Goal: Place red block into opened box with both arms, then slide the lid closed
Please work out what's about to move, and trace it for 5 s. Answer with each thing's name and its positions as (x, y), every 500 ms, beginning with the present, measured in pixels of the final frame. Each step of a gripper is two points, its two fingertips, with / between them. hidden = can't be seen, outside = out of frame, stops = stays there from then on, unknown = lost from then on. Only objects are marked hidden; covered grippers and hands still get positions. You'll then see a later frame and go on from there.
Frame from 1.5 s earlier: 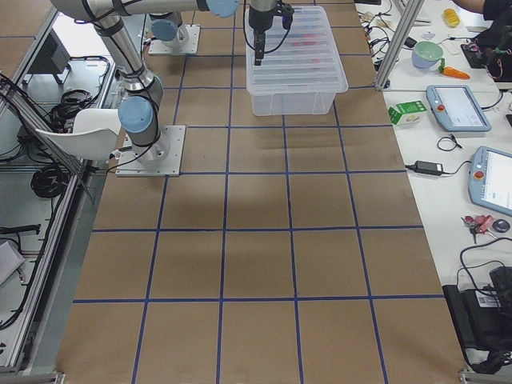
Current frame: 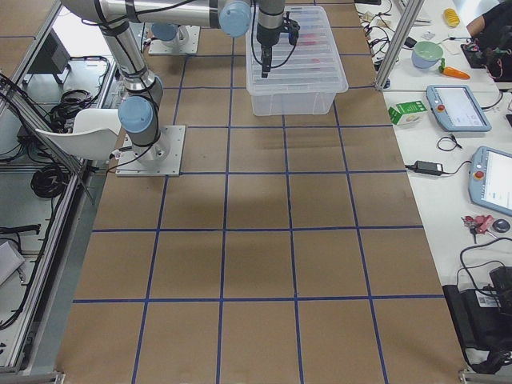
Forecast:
clear plastic box lid: (292, 48) (292, 48) (292, 48) (292, 48) (292, 48) (292, 49) (292, 51) (293, 55) (293, 59) (294, 64) (294, 68)
robot's left gripper: outside outside outside outside outside outside outside (276, 1)/(277, 9) (275, 9)/(276, 17) (274, 13)/(277, 21) (275, 16)/(276, 21)
robot's right gripper: (264, 60)/(264, 77) (280, 72)/(281, 88) (288, 81)/(289, 97) (290, 90)/(291, 106) (289, 91)/(290, 107) (290, 94)/(291, 110) (291, 97)/(291, 113) (291, 101)/(291, 117) (293, 107)/(292, 123) (293, 112)/(293, 128) (293, 117)/(293, 134)

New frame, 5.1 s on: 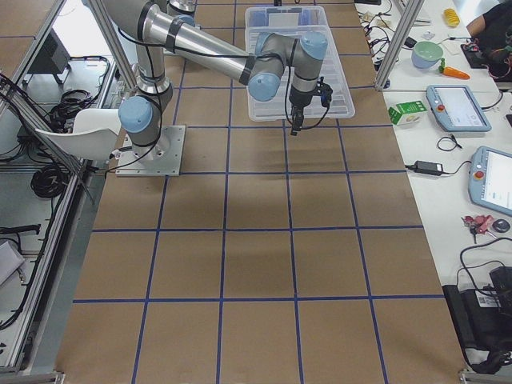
robot's left gripper: (276, 17)/(277, 20) (277, 9)/(277, 13) outside outside (277, 12)/(278, 15) (275, 25)/(276, 29) (274, 32)/(274, 36) (273, 38)/(273, 41) (272, 40)/(272, 44) (272, 41)/(272, 45) (273, 36)/(274, 44)
robot's right gripper: (293, 118)/(294, 135) (293, 122)/(294, 139) (293, 122)/(294, 139) (292, 103)/(293, 121) (278, 80)/(278, 98) (273, 76)/(273, 94) stops

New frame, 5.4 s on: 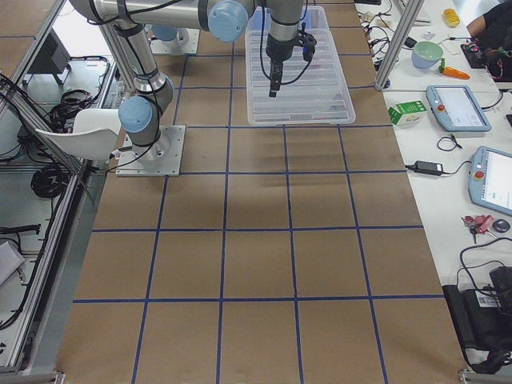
clear plastic box lid: (295, 74) (295, 74) (295, 74) (295, 74) (295, 74) (295, 74) (295, 74) (295, 74) (295, 69) (294, 64) (293, 59)
robot's left gripper: (277, 27)/(278, 37) (280, 5)/(281, 15) outside stops
robot's right gripper: (273, 78)/(272, 96) (273, 79)/(272, 97) (273, 84)/(273, 102) (282, 102)/(281, 120) (290, 117)/(290, 135) (294, 125)/(295, 143) (294, 128)/(295, 146) (295, 127)/(295, 145) (295, 123)/(295, 141) (295, 117)/(295, 134) (295, 109)/(295, 125)

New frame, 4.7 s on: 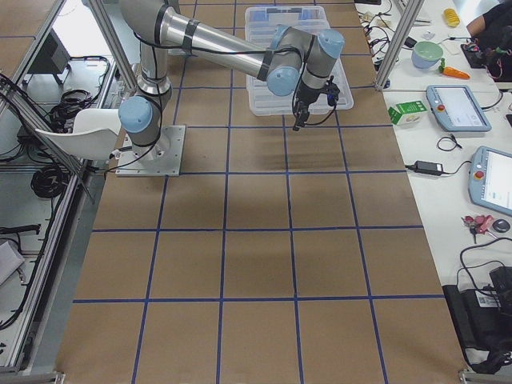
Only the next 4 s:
clear plastic box lid: (294, 62) (293, 56) (292, 51) stops
robot's right gripper: (295, 113)/(295, 130) (294, 106)/(295, 122) (294, 100)/(294, 115) (293, 98)/(294, 114) (293, 96)/(293, 112) (294, 93)/(295, 109) (286, 71)/(286, 87) (272, 48)/(272, 64) (269, 49)/(267, 65)

